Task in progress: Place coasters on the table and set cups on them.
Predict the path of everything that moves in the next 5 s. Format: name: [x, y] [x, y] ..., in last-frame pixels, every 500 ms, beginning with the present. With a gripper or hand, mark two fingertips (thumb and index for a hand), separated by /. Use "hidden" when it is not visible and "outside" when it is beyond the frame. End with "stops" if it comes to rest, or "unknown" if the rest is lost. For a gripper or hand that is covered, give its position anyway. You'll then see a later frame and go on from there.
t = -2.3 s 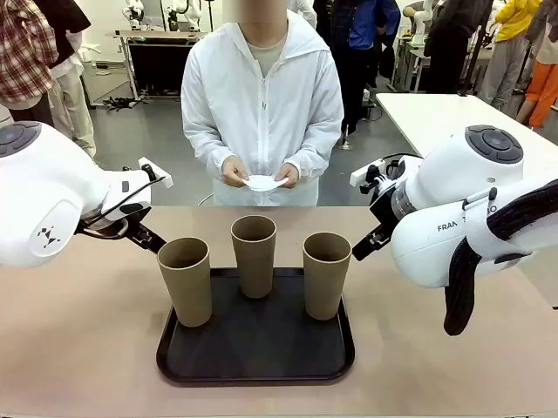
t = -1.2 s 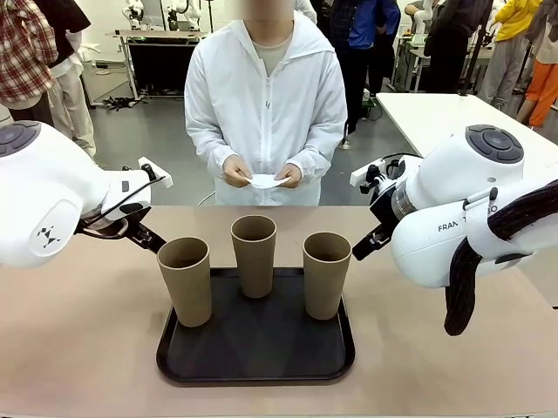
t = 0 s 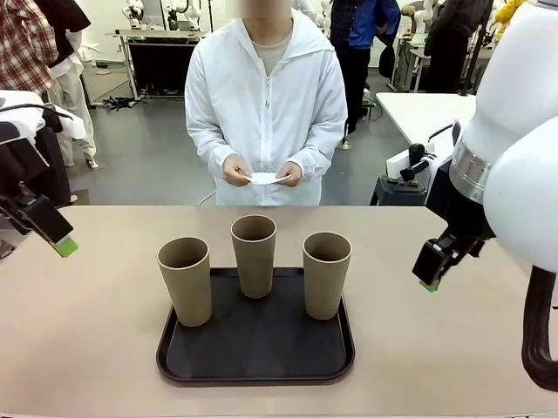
white scalloped coaster: [262, 179] [261, 179] [260, 179] [259, 179] [258, 179] [244, 183] [182, 198] [81, 239] [74, 246] stops
white scalloped coaster: [269, 179] [268, 179] [268, 179] [267, 179] [267, 179] [266, 180] [266, 180] [272, 181] [271, 179] [260, 180] [255, 181]
hand on the left: [250, 176]/[248, 181] [250, 176]/[248, 181] [249, 176]/[247, 181] [248, 176]/[246, 181] [249, 177]/[247, 182] [239, 181]/[236, 186] [173, 195]/[172, 198] [79, 233]/[69, 225] [71, 242]/[51, 232] [182, 208]/[175, 200] [238, 190]/[241, 183]
hand on the right: [277, 176]/[278, 182] [276, 176]/[277, 182] [275, 176]/[275, 182] [274, 176]/[273, 182] [273, 177]/[270, 182] [272, 178]/[267, 184] [273, 178]/[269, 184] [279, 179]/[277, 184] [278, 176]/[277, 182] [267, 177]/[269, 183] [262, 178]/[264, 184]
robot's left gripper: [71, 251]/[35, 230] [86, 235]/[52, 221] [58, 159]/[43, 194] outside outside stops
robot's right gripper: [469, 253]/[428, 283] [461, 243]/[419, 258] [482, 233]/[467, 210] [528, 258]/[542, 216] outside stops

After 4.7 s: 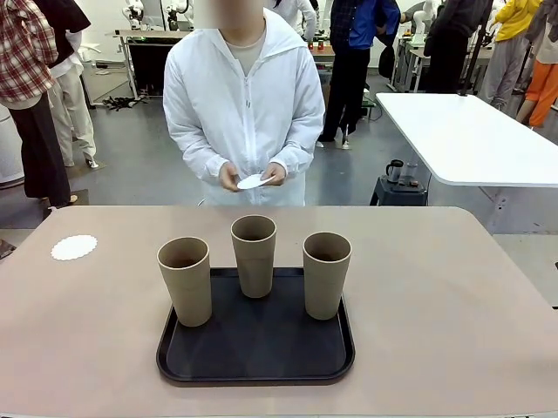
white scalloped coaster: [255, 181] [255, 181] [256, 180] [265, 180] [267, 178] [266, 177] [268, 177] stops
hand on the left: [237, 190]/[239, 184] [239, 189]/[243, 182] [242, 189]/[247, 180] [250, 188]/[254, 179] stops
hand on the right: [262, 178]/[264, 184] [262, 178]/[264, 184] [264, 178]/[265, 184] [273, 177]/[273, 184] [276, 176]/[277, 183] [278, 173]/[278, 180] stops
robot's left gripper: outside outside [68, 173]/[33, 185] [99, 241]/[73, 224] [100, 244]/[75, 225] [112, 237]/[104, 214] [112, 247]/[132, 216] [103, 240]/[131, 212] [102, 244]/[129, 216] [99, 248]/[127, 221] [96, 274]/[120, 243]

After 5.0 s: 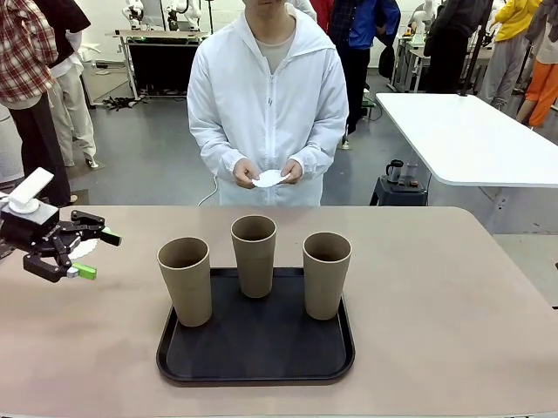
robot's left gripper: [96, 274]/[120, 243] [107, 278]/[129, 249] [128, 272]/[150, 247] [154, 279]/[175, 252] [169, 284]/[190, 257] [171, 288]/[193, 261] [165, 300]/[190, 272] [163, 306]/[191, 277] [173, 305]/[200, 277] [180, 301]/[206, 273] [181, 306]/[208, 278]

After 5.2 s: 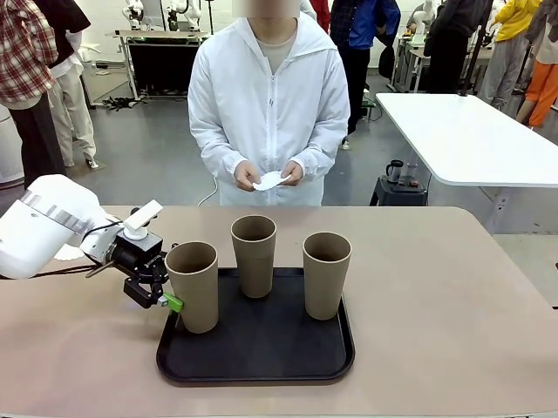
tall tan cup: [194, 286] [195, 286] [191, 277] [173, 237] [141, 183] [99, 179] [68, 174] [37, 169] [12, 165] [16, 169] [34, 183]
robot's left gripper: [182, 308]/[209, 280] [189, 314]/[215, 286] [187, 311]/[212, 286] [162, 253]/[184, 229] [149, 209]/[167, 189] [96, 202]/[114, 183] [12, 192]/[32, 171] [9, 184]/[22, 165] [14, 185]/[25, 166] [18, 187]/[29, 169] [39, 201]/[48, 185]

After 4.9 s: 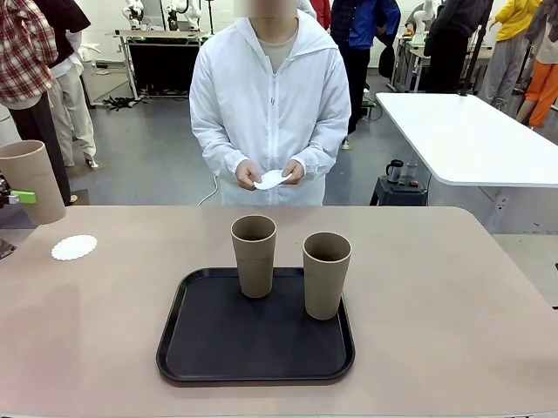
tall tan cup: [32, 181] [40, 192] [48, 204] [56, 210] [61, 213] [58, 215] [58, 217] [58, 219] [57, 221] stops
robot's left gripper: [36, 198]/[45, 182] [48, 214]/[58, 197] [54, 226]/[64, 207] [61, 227]/[70, 209] [66, 229]/[73, 211] [63, 228]/[69, 211] [63, 234]/[70, 217] [61, 238]/[70, 219] [58, 242]/[69, 222] [46, 254]/[61, 234] [38, 253]/[54, 233]

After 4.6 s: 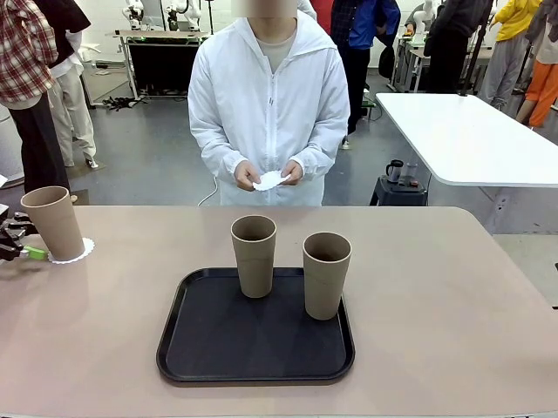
robot's left gripper: [44, 256]/[60, 236] [37, 251]/[53, 231] [22, 242]/[38, 220] outside/[4, 175] outside [4, 230]/[3, 213] [2, 230]/[2, 213] [3, 230]/[3, 213] [13, 214]/outside [19, 232]/outside outside

